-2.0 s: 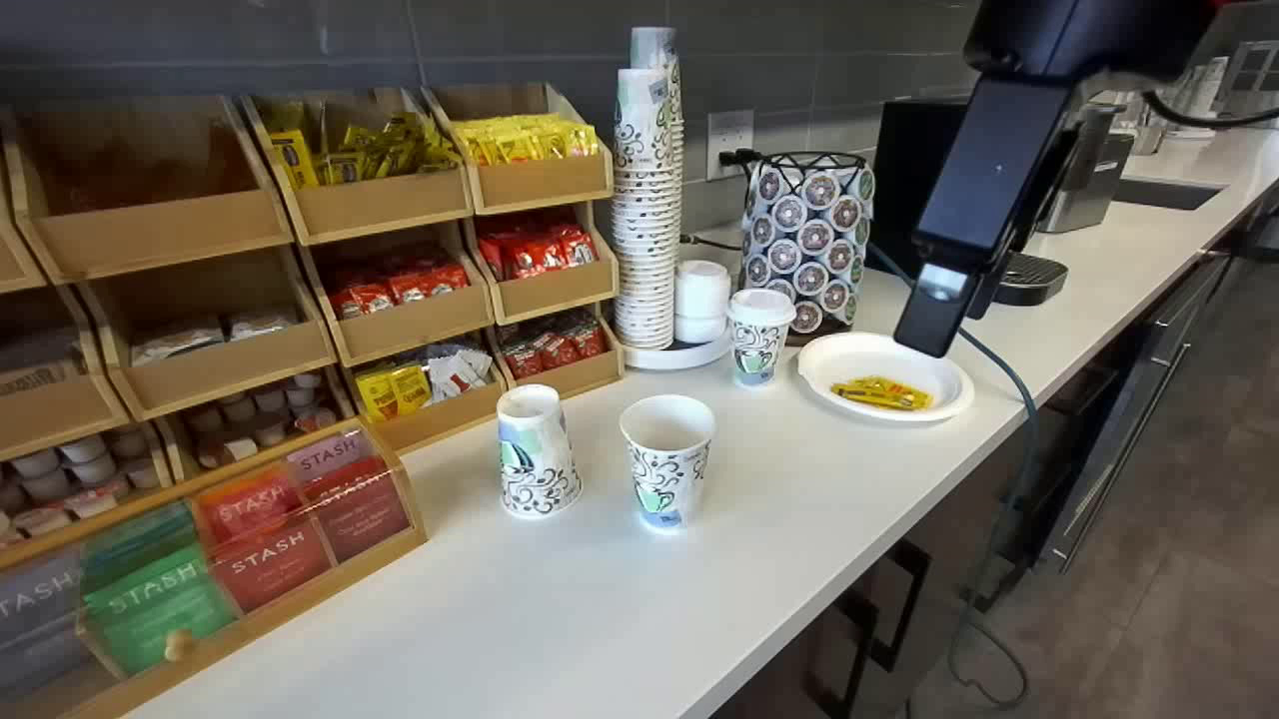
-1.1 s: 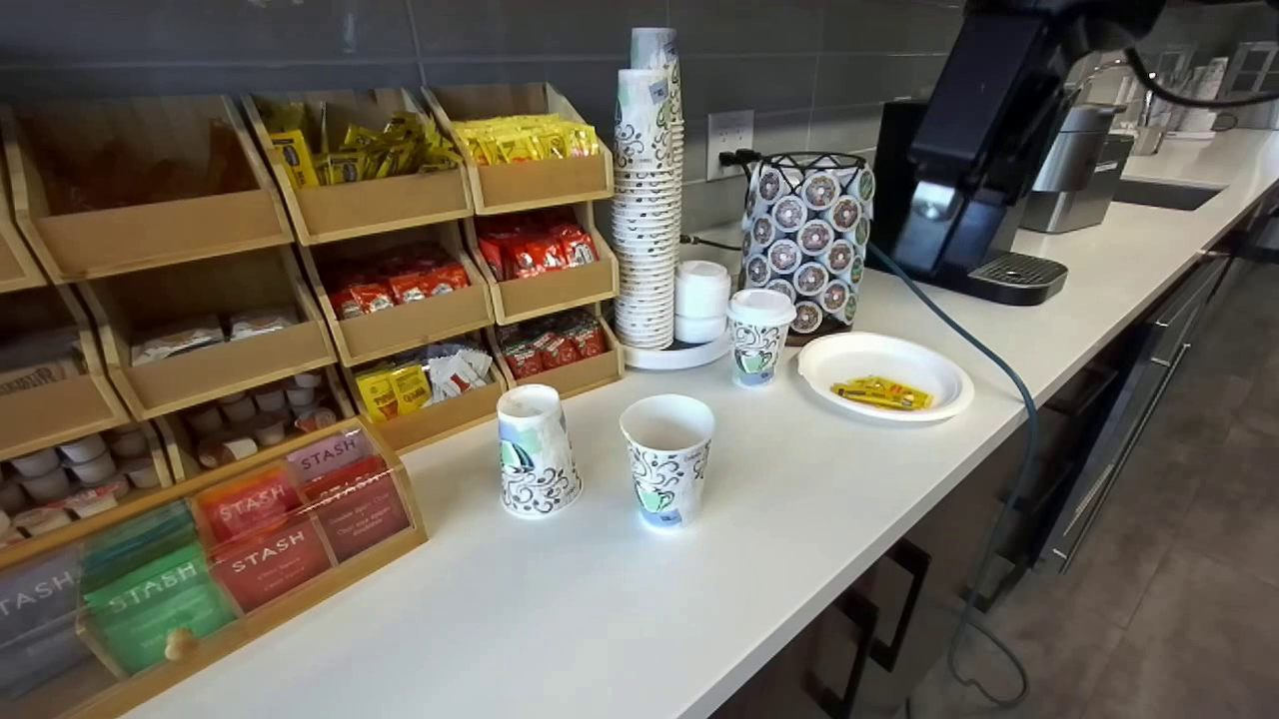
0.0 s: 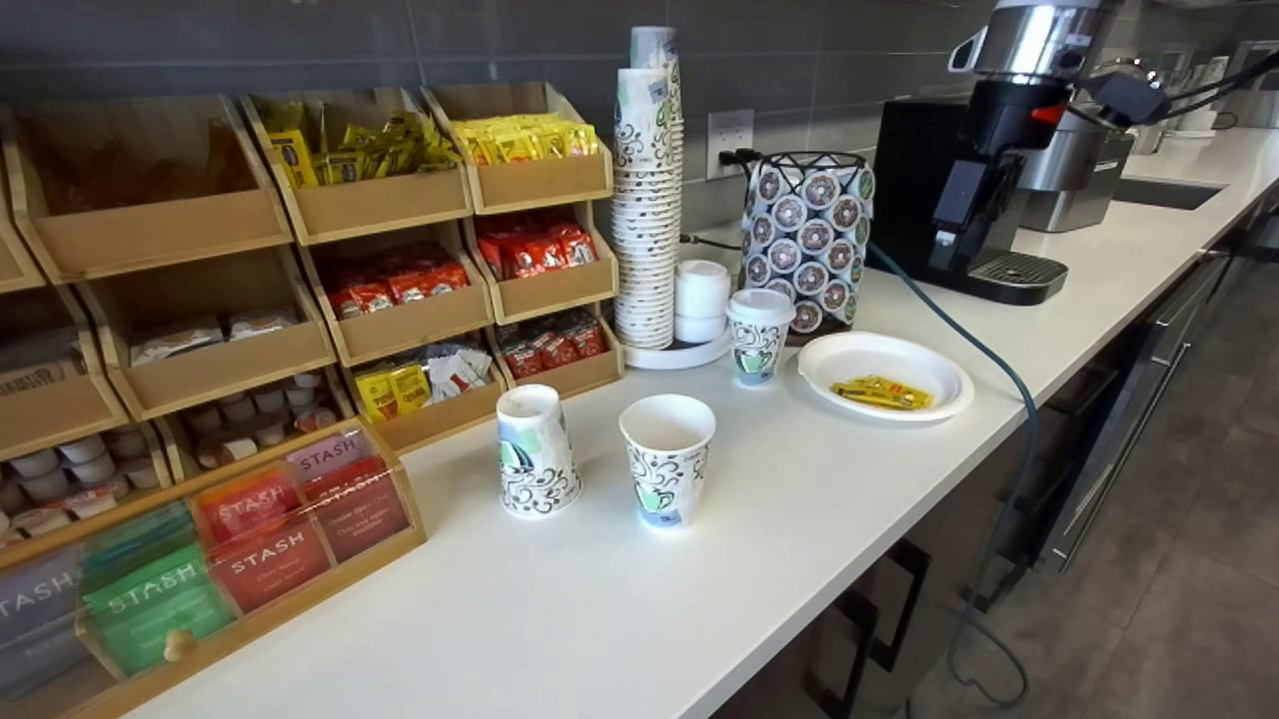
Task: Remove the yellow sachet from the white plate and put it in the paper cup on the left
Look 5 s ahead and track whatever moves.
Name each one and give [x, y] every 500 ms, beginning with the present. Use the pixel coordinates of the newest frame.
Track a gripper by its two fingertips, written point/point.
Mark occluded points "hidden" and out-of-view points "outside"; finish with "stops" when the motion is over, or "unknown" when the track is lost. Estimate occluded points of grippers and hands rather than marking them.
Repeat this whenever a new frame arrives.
gripper: [967, 256]/[941, 271] [943, 298]/[918, 320] [942, 297]/[917, 319] [920, 313]/[894, 335] [870, 336]/[843, 360] [861, 351]/[841, 368] [859, 373]/[849, 381] [852, 376]/[842, 384] [850, 387]/[845, 392] stops

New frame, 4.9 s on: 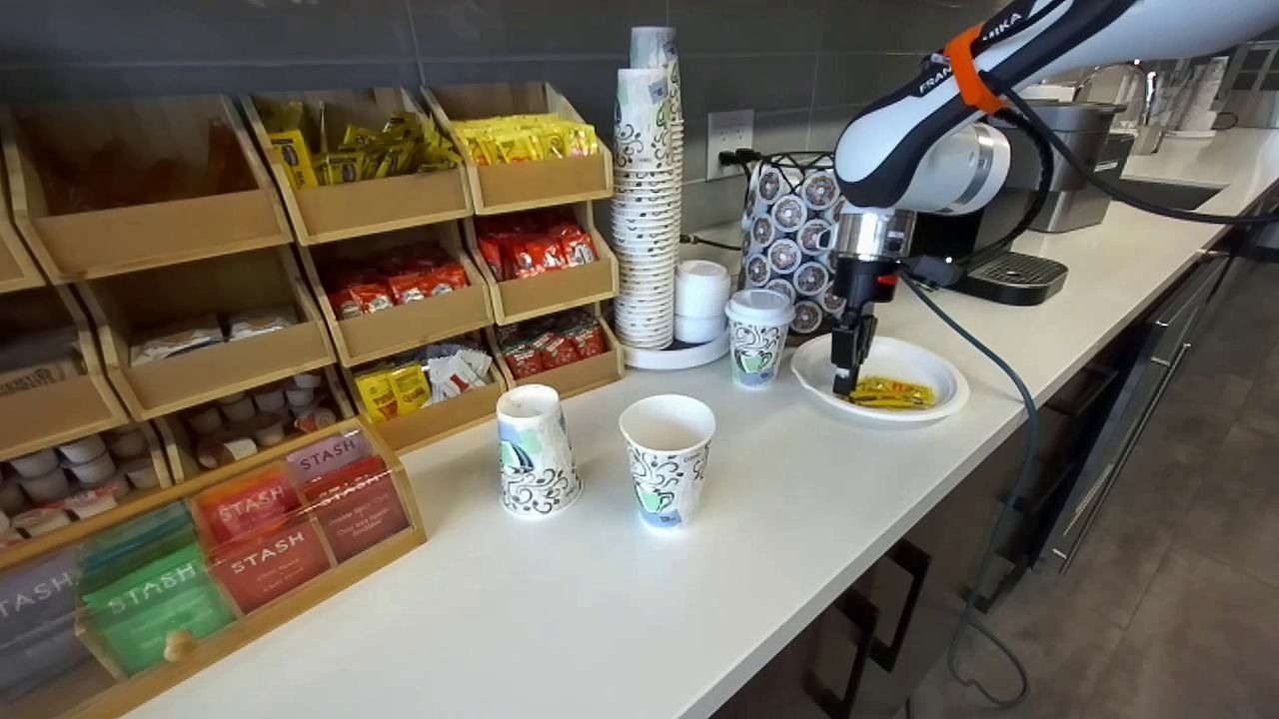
gripper: [849, 390]/[844, 395] [853, 398]/[850, 400] [851, 401]/[851, 401] [843, 394]/[843, 394] [835, 384]/[835, 384] [866, 390]/[866, 396] [879, 393]/[886, 402] [875, 397]/[885, 404] [876, 401]/[887, 407] [877, 402]/[888, 408] [882, 410]/[883, 410]

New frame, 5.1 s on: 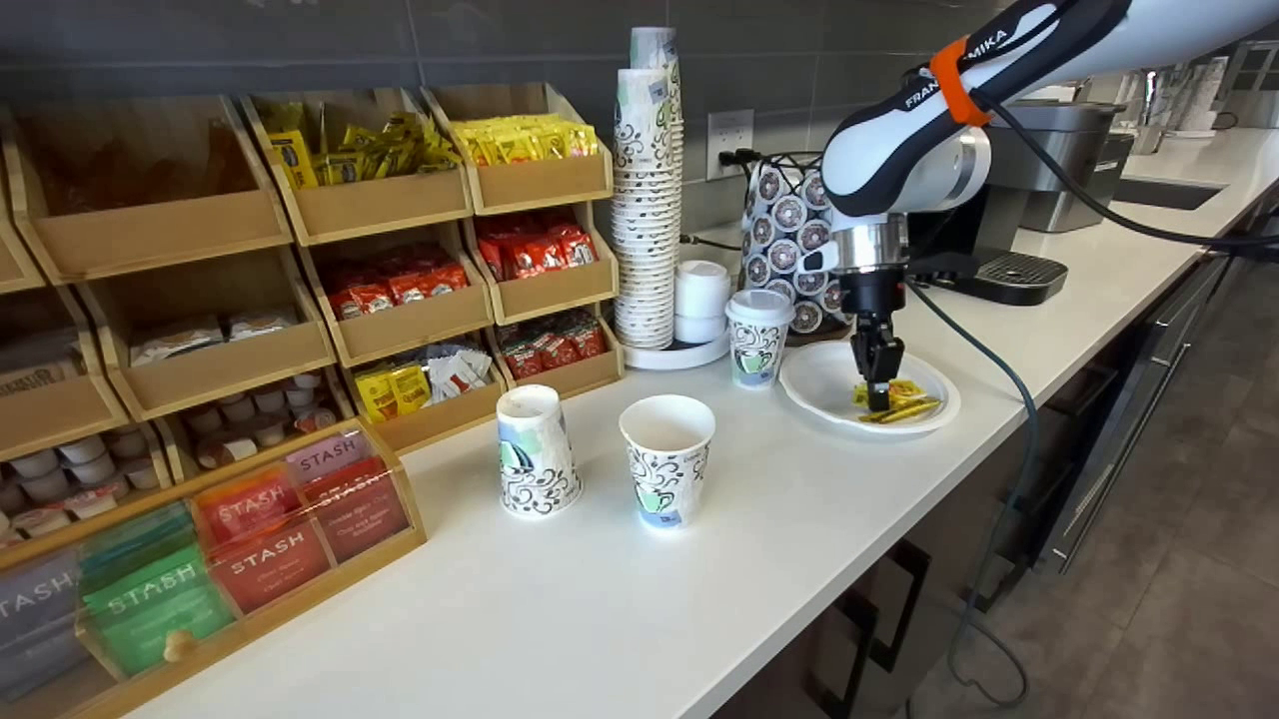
long yellow sachet: [903, 411] [903, 411] [903, 411] [898, 412] [881, 417] [860, 426] [847, 419] [842, 407] stops
white paper plate: [869, 385] [869, 385] [869, 385] [868, 386] [866, 390] [873, 400] [885, 402] [892, 397] stops
gripper: [882, 410]/[882, 410] [876, 407]/[877, 407] [842, 390]/[842, 390] [805, 378]/[805, 379] [810, 376]/[809, 376] [824, 380]/[824, 380] [870, 380]/[869, 381] [897, 375]/[896, 375] [888, 365]/[856, 368] [878, 357]/[835, 373] [866, 377]/[844, 389]

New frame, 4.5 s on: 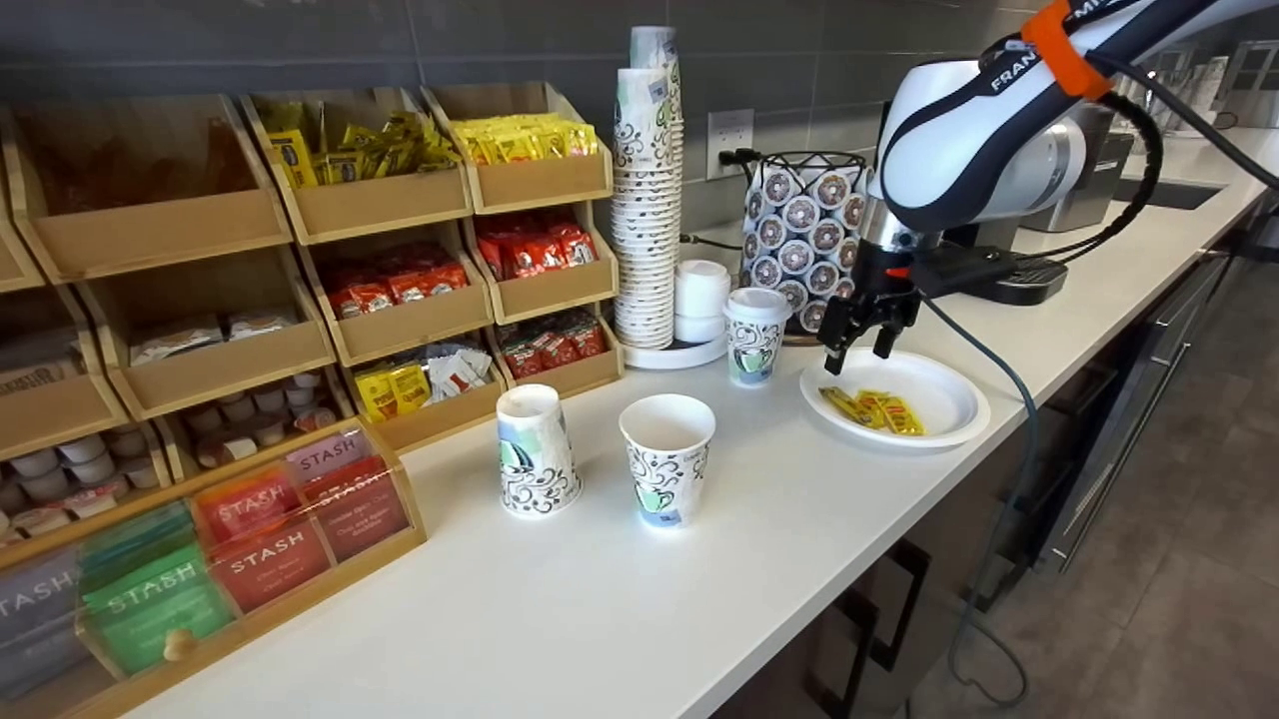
long yellow sachet: [843, 407] [843, 407] [843, 407] [845, 409] [849, 409] [853, 402] [799, 382] [742, 361] [686, 340] [684, 338] [719, 363]
gripper: [879, 357]/[835, 372] [867, 376]/[844, 388] [859, 389]/[837, 402] [851, 394]/[831, 405] [848, 395]/[833, 403] [840, 398]/[838, 398] [830, 392]/[829, 393] [751, 368]/[751, 368] [656, 333]/[655, 334] [664, 325]/[664, 325] [705, 363]/[706, 363]

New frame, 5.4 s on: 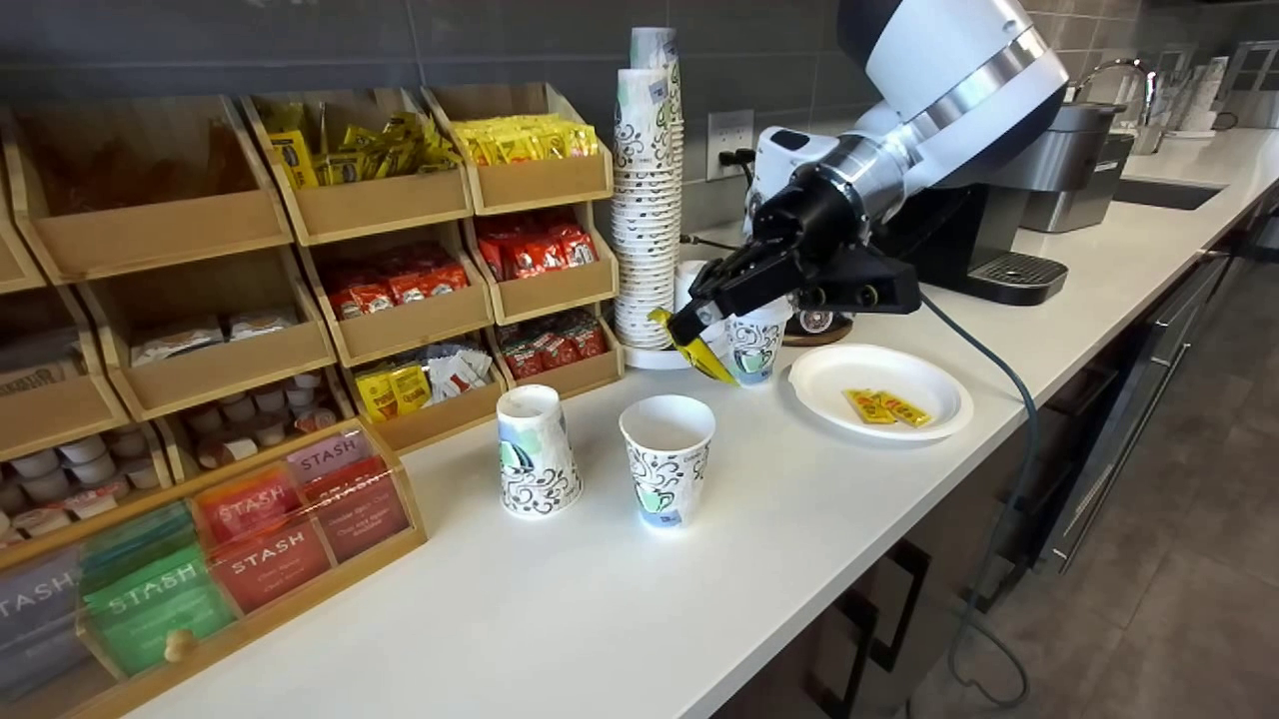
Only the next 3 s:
long yellow sachet: [693, 350] [664, 350] [650, 393] [642, 423] hidden hidden hidden
gripper: [676, 343]/[677, 343] [645, 342]/[646, 342] [634, 357]/[639, 358] [625, 346]/[648, 351] [670, 303]/[675, 319] [749, 306]/[731, 323] [854, 346]/[824, 357]

